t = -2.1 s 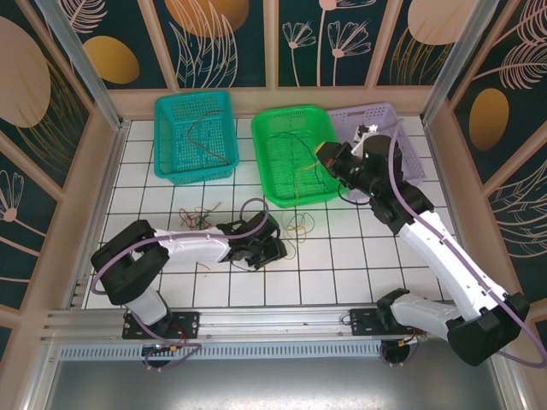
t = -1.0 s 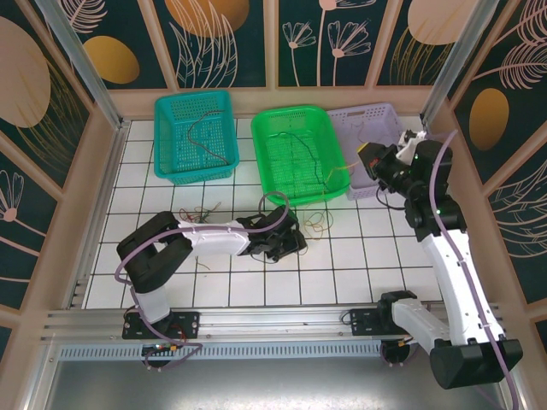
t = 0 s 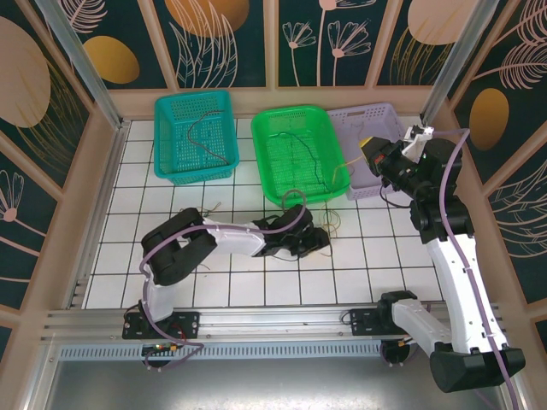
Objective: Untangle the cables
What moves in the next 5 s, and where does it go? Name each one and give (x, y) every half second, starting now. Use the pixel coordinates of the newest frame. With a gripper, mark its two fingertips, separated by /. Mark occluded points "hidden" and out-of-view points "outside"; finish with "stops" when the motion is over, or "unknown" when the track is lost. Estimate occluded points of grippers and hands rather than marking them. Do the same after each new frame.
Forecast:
yellow cable: (331, 214) (331, 214) (331, 214) (331, 214) (331, 209) (333, 197) (334, 185) (331, 173) (322, 162) (317, 153) (332, 145)
robot's left gripper: (318, 247)/(327, 242) (324, 253)/(332, 250) (327, 253)/(332, 252) (330, 251)/(332, 251) (330, 251)/(330, 251) (283, 258)/(283, 258) (226, 252)/(226, 252) (157, 235)/(157, 235) (105, 223)/(105, 223) (128, 147)/(128, 147) (265, 48)/(265, 48)
robot's right gripper: (361, 143)/(361, 143) (361, 143)/(361, 143) (361, 143)/(361, 143) (361, 142)/(361, 142) (362, 142)/(362, 142) (408, 67)/(408, 67) outside outside (475, 16)/(475, 16) (464, 30)/(464, 30) (470, 30)/(471, 31)

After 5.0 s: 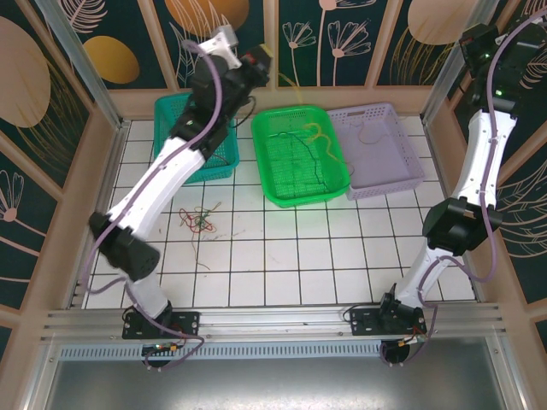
yellow cable: (332, 145) (380, 157) (386, 162) (383, 164) (378, 164) stops
yellow cable: (200, 232) (200, 232) (200, 232) (200, 232) (200, 232) (200, 232) (200, 232) (200, 232) (200, 232) (208, 236) (214, 239)
green cable: (203, 220) hidden (203, 220) (203, 220) hidden (203, 220) (203, 220) (203, 220) (203, 220) (213, 222) (222, 225)
robot's left gripper: (263, 48)/(263, 48) (360, 105)/(360, 105) (365, 141)/(368, 140) (359, 143)/(370, 138) (291, 104)/(305, 95) (204, 168)/(219, 156) (170, 240)/(184, 225) (176, 235)/(188, 218) (179, 227)/(190, 212) (174, 217)/(185, 200) (184, 226)/(192, 215)
robot's right gripper: (470, 31)/(470, 31) (471, 19)/(471, 19) (430, 65)/(430, 66) (396, 104)/(396, 104) (384, 107)/(393, 122) (359, 131)/(370, 143) (232, 239)/(242, 235) (209, 228)/(217, 222) (209, 227)/(213, 224) (219, 232)/(219, 232) (232, 236)/(232, 236)

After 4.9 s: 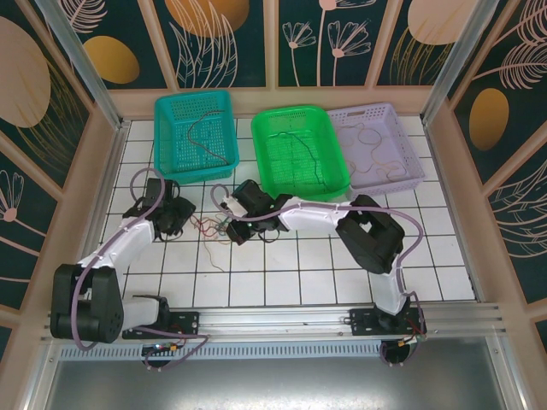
yellow cable: (214, 239) (215, 240) (238, 241) (294, 231) (292, 196) (298, 173) (283, 167) (277, 174) (270, 181) (265, 186) (264, 184)
red cable: (203, 225) (206, 225) (201, 224) (193, 225) stops
robot's left gripper: (181, 221)/(189, 210) (192, 225)/(197, 219) (180, 218)/(180, 218) (174, 222)/(174, 222) (173, 224)/(178, 219) (191, 171)/(198, 162) (227, 169)/(234, 158) (235, 161)/(242, 148) (248, 165)/(255, 153) (254, 168)/(260, 157) (251, 135)/(251, 135)
robot's right gripper: (231, 235)/(231, 235) (233, 237)/(233, 237) (254, 234)/(254, 234) (299, 204)/(299, 204) (312, 174)/(312, 174) (306, 146)/(307, 145) (295, 137)/(295, 137) (281, 150)/(281, 150) (275, 156)/(275, 156) (274, 158)/(274, 158) (278, 167)/(278, 167)

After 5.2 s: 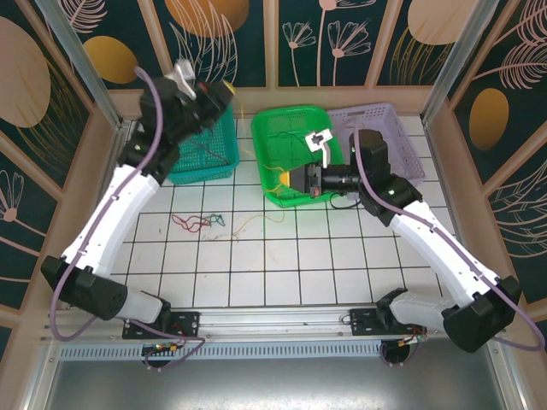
yellow cable: (264, 184) (297, 127) (332, 67) (364, 70) (362, 122) (360, 147) stops
green cable: (216, 220) (216, 220) (216, 220) (216, 220) (216, 220) (216, 220) (216, 220) (216, 220) (215, 222) (214, 225) (230, 220)
robot's left gripper: (232, 90)/(232, 90) (237, 13)/(237, 13) outside (315, 44)/(313, 34) (298, 96)/(306, 80) (246, 134)/(258, 121) (177, 204)/(191, 186) (163, 233)/(174, 219) (170, 227)/(178, 217) (176, 223)/(176, 223) (181, 217)/(181, 217)
robot's right gripper: (281, 177)/(282, 177) (278, 195)/(278, 195) (346, 82)/(346, 82) (413, 37)/(413, 37) (406, 55)/(406, 55) (372, 139)/(376, 143) (355, 125)/(369, 133) (222, 237)/(235, 231) (216, 227)/(227, 221) (223, 226)/(223, 226) (245, 221)/(245, 221)

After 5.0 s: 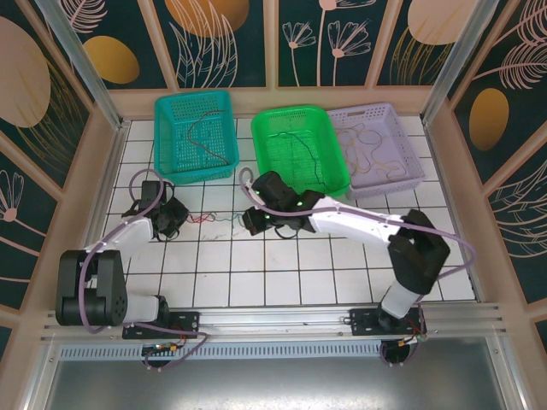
green cable: (231, 220) (253, 203) (256, 197) (260, 191) (263, 184) (257, 191) (257, 193) (261, 180) (261, 169) (262, 159) (275, 166)
robot's left gripper: (182, 216)/(182, 216) (176, 215)/(176, 215) (181, 203)/(188, 192) (225, 166)/(233, 158) (234, 167)/(244, 162) (241, 151)/(241, 151) (254, 147)/(254, 147) (250, 134)/(250, 134) (252, 134)/(252, 134) (234, 135)/(245, 129) (260, 173)/(268, 170)
robot's right gripper: (247, 221)/(247, 221) (277, 210)/(277, 210) (294, 197)/(294, 197) (286, 197)/(286, 197) (280, 190)/(280, 190) (273, 201)/(274, 201) (260, 217)/(260, 217) (276, 189)/(293, 184) (248, 169)/(261, 167) (258, 160)/(258, 160) (272, 145)/(273, 145)

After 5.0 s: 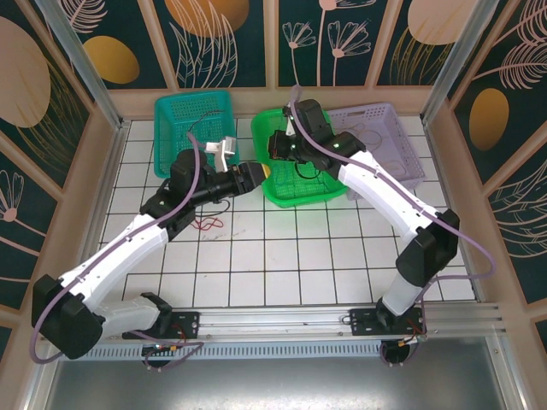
green cable: (275, 166) (278, 167) (284, 163) (290, 161) (298, 159) (297, 165) (292, 163) stops
red cable: (203, 223) (203, 223) (203, 223) hidden hidden hidden hidden hidden (204, 223) (205, 215) (206, 204)
robot's left gripper: (261, 173)/(268, 170) (271, 178)/(276, 177) (273, 180)/(273, 180) (287, 194)/(287, 194) (263, 210)/(276, 209) (223, 221)/(238, 214) (172, 226)/(186, 210) (180, 226)/(187, 218) (185, 222)/(189, 219) (189, 217)/(189, 217) (187, 195)/(187, 195)
robot's right gripper: (272, 145)/(273, 145) (272, 149)/(273, 149) (289, 139)/(290, 139) (286, 122)/(287, 123) (314, 108)/(315, 108) (289, 139)/(302, 140) (298, 133)/(314, 136) (250, 214)/(263, 212) (245, 213)/(259, 212) (242, 213)/(254, 211) (234, 206)/(246, 211)

